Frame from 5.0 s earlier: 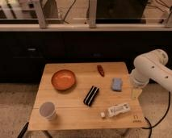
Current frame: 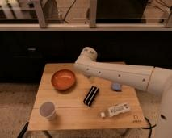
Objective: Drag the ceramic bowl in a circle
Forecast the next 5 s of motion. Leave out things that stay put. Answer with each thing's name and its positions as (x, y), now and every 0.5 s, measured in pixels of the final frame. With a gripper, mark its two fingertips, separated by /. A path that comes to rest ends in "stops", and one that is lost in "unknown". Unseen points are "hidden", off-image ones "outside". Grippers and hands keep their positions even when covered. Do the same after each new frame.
robot's right gripper: (92, 84)/(82, 69) (89, 84)/(79, 70) (87, 85)/(77, 71) (86, 85)/(77, 75) (82, 83)/(80, 79) (81, 82)/(80, 81) (82, 83)/(80, 81) (82, 83)/(80, 82) (86, 83)/(78, 76) (85, 82)/(73, 72) (82, 82)/(69, 73)

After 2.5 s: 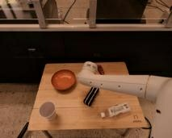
orange ceramic bowl: (63, 80) (63, 80) (63, 80) (63, 80) (63, 80) (63, 80) (63, 80) (63, 80) (64, 79) (66, 79) (69, 79)
robot's right gripper: (81, 82)/(80, 81) (82, 83)/(80, 81) (82, 83)/(80, 82) (86, 83)/(78, 76) (85, 82)/(73, 72) (82, 82)/(69, 73) (79, 84)/(66, 77) (77, 85)/(68, 80) (73, 84)/(71, 83) (78, 84)/(77, 83) (80, 84)/(79, 84)

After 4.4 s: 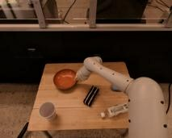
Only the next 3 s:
orange ceramic bowl: (66, 79) (69, 79) (72, 80) (74, 81) (76, 82) (78, 84) (81, 85)
robot's right gripper: (76, 84)/(75, 83) (79, 84)/(78, 84) (82, 84)/(81, 84) (84, 84)/(83, 84) (87, 86)/(86, 85) (89, 87)/(88, 87) (92, 89)/(91, 89)

